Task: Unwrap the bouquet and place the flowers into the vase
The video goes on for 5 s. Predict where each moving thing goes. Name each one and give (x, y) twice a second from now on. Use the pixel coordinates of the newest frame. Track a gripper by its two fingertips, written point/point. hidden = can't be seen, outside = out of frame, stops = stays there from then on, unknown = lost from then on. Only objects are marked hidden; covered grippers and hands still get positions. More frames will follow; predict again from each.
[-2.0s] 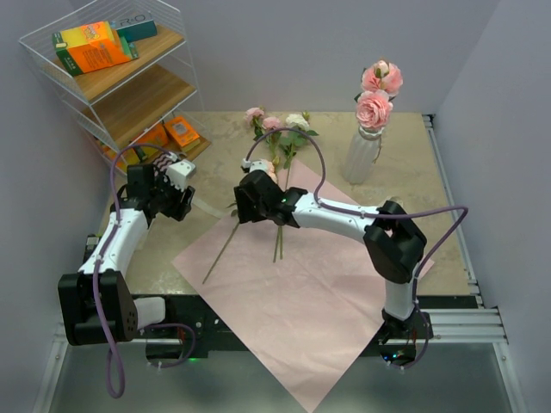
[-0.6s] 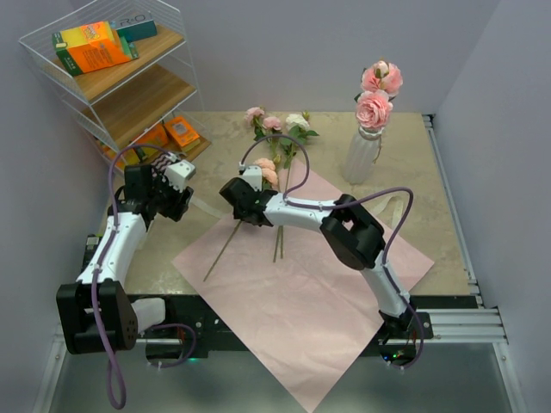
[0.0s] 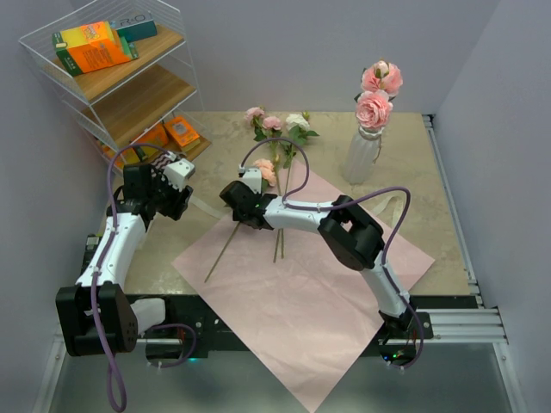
peach rose stem: (247, 209) (247, 211) (242, 152) (337, 93) (438, 56) (488, 56) (447, 51) (419, 40) (405, 40) (400, 43) (399, 44)
pink rose stem with bud: (372, 116) (372, 116) (372, 116) (373, 117) (374, 117) (375, 118) (374, 118) (360, 105) (350, 100) (344, 95) (341, 90)
robot's left gripper: (172, 196)/(187, 206) (172, 197)/(186, 206) (172, 195)/(186, 205) (173, 193)/(187, 202) (173, 192)/(187, 201) (175, 192)/(189, 201) (176, 190)/(190, 199) (183, 190)/(195, 198) (179, 189)/(192, 197) (172, 190)/(185, 197) (171, 191)/(184, 198)
robot's right gripper: (240, 212)/(250, 211) (244, 211)/(244, 211) (242, 160)/(242, 160) (293, 98)/(293, 97) (475, 69)/(476, 69) (450, 57)/(451, 57) (453, 47)/(454, 47) (415, 34)/(416, 35) (416, 36)/(416, 37) (402, 43)/(403, 43) (403, 40)/(404, 40)

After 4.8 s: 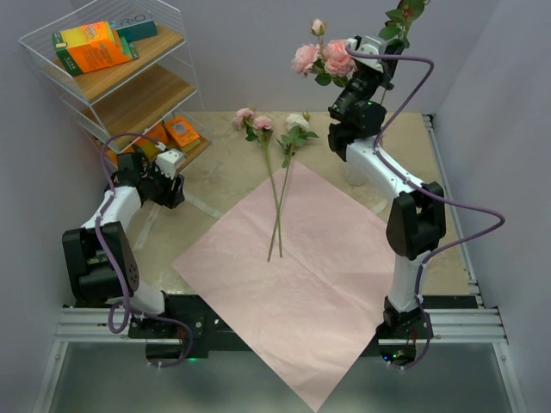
peach rose stem: (398, 45) (397, 48) (394, 74) (392, 105) stops
pink rose stem with bud: (341, 91) (341, 91) (343, 88) (350, 89) (357, 109) (357, 115) stops
robot's right gripper: (403, 41)/(403, 41) (404, 39)/(404, 40) (391, 68)/(395, 70) (388, 77)/(420, 94) (370, 67)/(405, 74) (312, 9)/(335, 0) (207, 164)/(208, 164) (231, 173)/(262, 165) (269, 182)/(289, 183) (274, 173)/(293, 176) (279, 175)/(295, 177)

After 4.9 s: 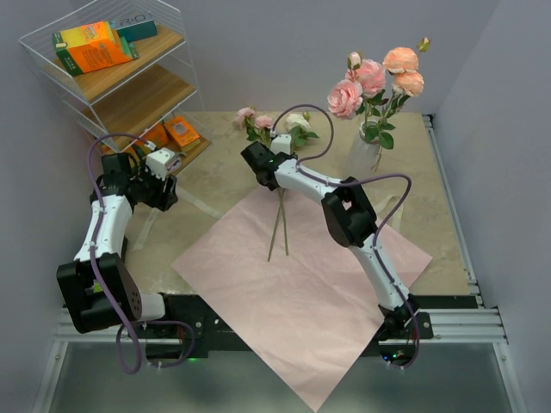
white rose stem: (288, 175) (288, 175) (288, 175) (288, 175) (288, 175) (277, 172) (241, 126) (301, 60) (449, 57) (438, 38) (432, 25)
robot's right gripper: (277, 175)/(294, 178) (282, 175)/(299, 178) (284, 170)/(299, 173) (284, 171)/(297, 173) (289, 172)/(291, 173) (280, 166)/(281, 166) (241, 139)/(241, 138) (305, 63)/(306, 63) (451, 52)/(452, 53) (448, 35)/(449, 35) (443, 17)/(443, 17)

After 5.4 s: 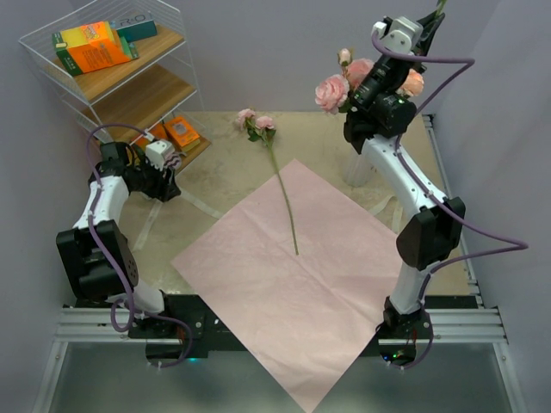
white rose stem: (434, 22) (425, 24) (403, 47) (419, 85) (433, 107) stops
pink rose stem with bud: (352, 112) (350, 105) (343, 100) (349, 117) (348, 111) (349, 109) (360, 116) stops
robot's right gripper: (443, 10)/(443, 11) (432, 14)/(433, 15) (407, 43)/(407, 44) (403, 58)/(429, 68) (386, 68)/(417, 74) (343, 70)/(375, 61) (247, 123)/(276, 98) (211, 187)/(228, 164) (257, 174)/(276, 163) (265, 177)/(280, 170) (268, 171)/(281, 166)

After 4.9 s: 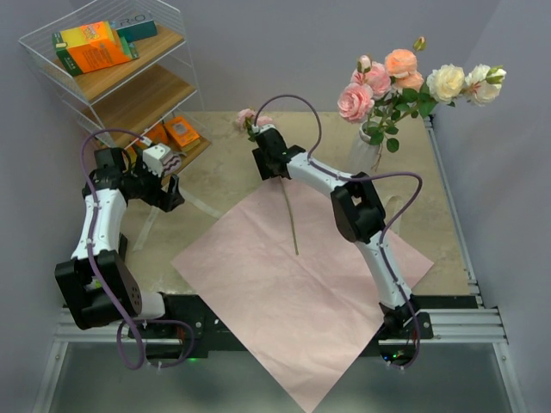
pink rose stem: (273, 169) (273, 170) (272, 164) (258, 127) (260, 90) (405, 62) (445, 49) (438, 44) (432, 44) (421, 56) (391, 85)
pink rose stem with bud: (362, 116) (362, 116) (363, 116) (363, 117) (363, 118) (363, 118) (363, 118) (363, 118) (361, 118) (356, 118) (349, 119)
robot's right gripper: (268, 173)/(282, 168) (270, 169)/(278, 166) (277, 167)/(277, 167) (261, 150)/(261, 150) (264, 107)/(265, 107) (397, 65)/(399, 65) (458, 44)/(458, 44) (432, 38)/(433, 38) (443, 32)/(444, 32) (424, 47)/(425, 48) (389, 49)/(418, 57)

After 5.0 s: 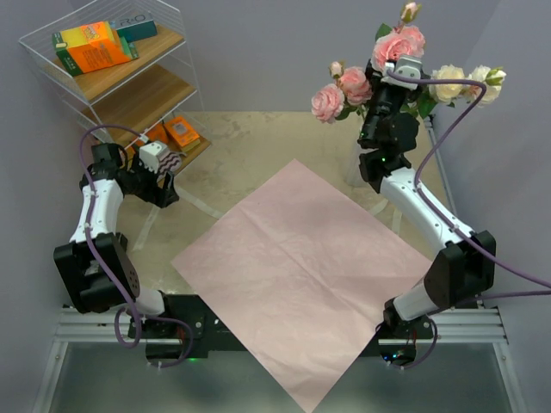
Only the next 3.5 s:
white rose stem: (430, 105) (430, 106) (433, 119) (431, 110) stops
pink rose stem: (392, 84) (384, 89) (392, 103) (397, 102) (403, 104) (407, 107) stops
pink rose stem with bud: (349, 118) (351, 137) (358, 144) (361, 125) (363, 119) stops
robot's left gripper: (158, 186)/(178, 197) (158, 185)/(179, 196) (161, 184)/(181, 194) (162, 184)/(181, 194) (162, 184)/(181, 193) (161, 182)/(181, 189) (158, 178)/(180, 186) (160, 184)/(182, 192)
robot's right gripper: (387, 49)/(417, 57) (367, 71)/(408, 73) (375, 76)/(418, 79) (389, 17)/(439, 20) outside (337, 98)/(372, 59) (263, 207)/(284, 174) (318, 216)/(351, 207)

